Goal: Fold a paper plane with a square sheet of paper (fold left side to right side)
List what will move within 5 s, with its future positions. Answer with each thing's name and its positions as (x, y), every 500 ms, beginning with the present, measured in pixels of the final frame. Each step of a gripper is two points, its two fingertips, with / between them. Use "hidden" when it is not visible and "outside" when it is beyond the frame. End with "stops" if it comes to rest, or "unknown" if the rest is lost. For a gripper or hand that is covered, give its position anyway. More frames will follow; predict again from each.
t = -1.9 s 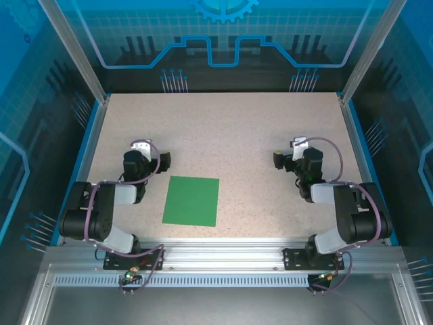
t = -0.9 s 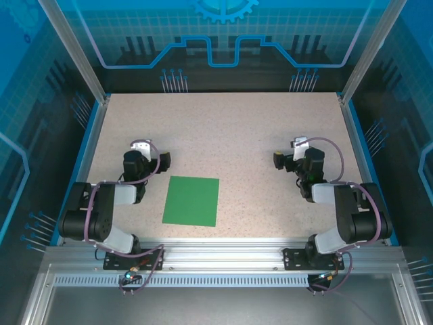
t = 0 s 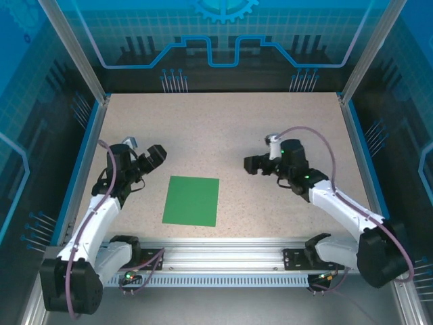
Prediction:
green square paper sheet: (191, 201) (191, 201) (192, 201) (196, 194) (213, 176) (229, 164) stops
robot's left gripper: (146, 163)/(162, 151) (148, 173)/(164, 160) (147, 174)/(163, 161) (148, 175)/(164, 162) (148, 177)/(164, 163) (158, 178)/(174, 165) (180, 168)/(196, 158) (204, 160)/(217, 152) (214, 164)/(227, 158) (211, 170)/(225, 164) (212, 170)/(226, 165)
robot's right gripper: (246, 159)/(266, 155) (203, 186)/(213, 183) (196, 192)/(204, 190) (200, 190)/(209, 188) (220, 170)/(229, 168) (235, 159)/(244, 158) (235, 155)/(247, 154) (248, 163)/(269, 162) (248, 162)/(269, 161) (242, 154)/(263, 154) (240, 156)/(261, 155)

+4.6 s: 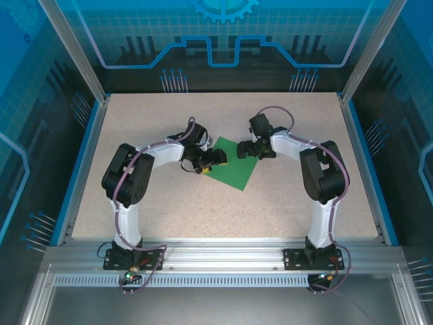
green square paper sheet: (229, 163) (229, 163) (229, 163) (229, 162) (232, 154) (234, 142) (233, 142) (230, 145) (232, 146) (225, 171) (223, 176)
robot's left gripper: (211, 170)/(225, 164) (212, 170)/(226, 165) (213, 170)/(226, 165) (212, 169)/(226, 164) (190, 152)/(202, 146) (189, 131)/(199, 134) (198, 127)/(203, 136) (208, 138)/(209, 140) (209, 140)/(209, 140) (212, 159)/(212, 159) (206, 170)/(206, 170)
robot's right gripper: (242, 154)/(263, 154) (240, 156)/(260, 155) (234, 161)/(250, 159) (235, 162)/(243, 162) (234, 155)/(239, 154) (238, 146)/(241, 144) (239, 151)/(240, 148) (241, 148)/(242, 144) (252, 145)/(268, 134) (254, 155)/(266, 153) (244, 173)/(246, 173)

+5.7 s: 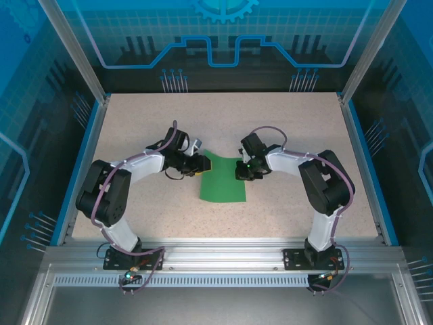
green square paper sheet: (223, 178) (226, 178) (229, 178) (229, 178) (231, 178) stops
robot's left gripper: (206, 171)/(211, 169) (218, 170)/(225, 166) (222, 170)/(223, 169) (223, 170)/(223, 170) (220, 171)/(223, 170) (214, 173)/(222, 170) (218, 178)/(227, 175) stops
robot's right gripper: (238, 178)/(240, 178) (238, 177)/(240, 178) (240, 162)/(247, 164) (229, 169)/(237, 172) (230, 171)/(231, 171) (238, 173)/(239, 174) (241, 175)/(242, 175) (242, 175)/(247, 176) (254, 170)/(271, 173) (262, 169)/(280, 175) (262, 170)/(280, 176)

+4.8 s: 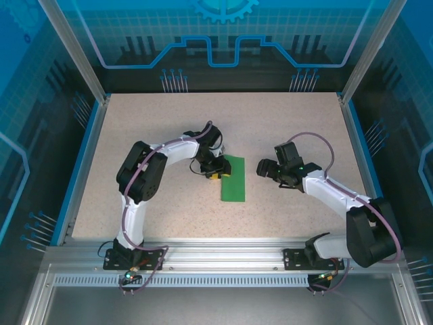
robot's left gripper: (220, 179)/(229, 177) (220, 179)/(229, 177) (220, 179)/(229, 177) (220, 179)/(229, 177) (220, 179)/(229, 177) (220, 179)/(229, 177) (220, 179)/(229, 177) (221, 178)/(231, 177) (223, 166)/(232, 165) (235, 178)/(238, 177) (230, 179)/(233, 178)
robot's right gripper: (262, 169)/(280, 175) (262, 170)/(280, 176) (262, 170)/(280, 176) (259, 170)/(276, 176) (248, 174)/(259, 178) (241, 178)/(244, 179) stops

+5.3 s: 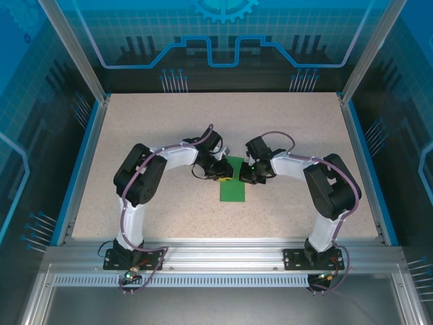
robot's left gripper: (228, 179)/(232, 178) (226, 180)/(230, 180) (225, 180)/(229, 180) (220, 180)/(224, 179) (219, 176)/(222, 175) (227, 181)/(230, 180) (227, 181)/(230, 180) (227, 181)/(230, 180) (227, 181)/(230, 180) (227, 181)/(230, 180) (225, 188)/(228, 188)
robot's right gripper: (242, 180)/(243, 181) (242, 180)/(243, 181) (242, 180)/(243, 181) (241, 180)/(242, 181) (241, 180)/(242, 181) (241, 180)/(242, 181) (241, 180)/(242, 180) (234, 167)/(235, 168) stops

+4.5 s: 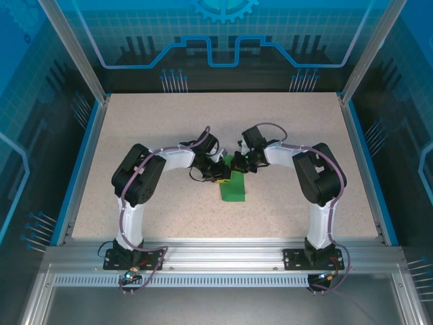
robot's left gripper: (227, 181)/(230, 180) (226, 186)/(229, 185) (223, 193)/(227, 193) (222, 202)/(225, 202) (221, 198)/(225, 197) (226, 177)/(230, 176) (225, 180)/(229, 179) (225, 180)/(228, 179) (225, 180)/(228, 179) (226, 176)/(230, 176) (227, 176)/(228, 175)
robot's right gripper: (232, 169)/(233, 170) (232, 170)/(233, 170) (233, 169)/(233, 170) (233, 170)/(233, 170) (233, 170)/(233, 170) (233, 170)/(233, 170) (232, 169)/(233, 170) (236, 160)/(237, 161) (239, 187)/(240, 187) (241, 192)/(242, 192) (241, 192)/(242, 192)

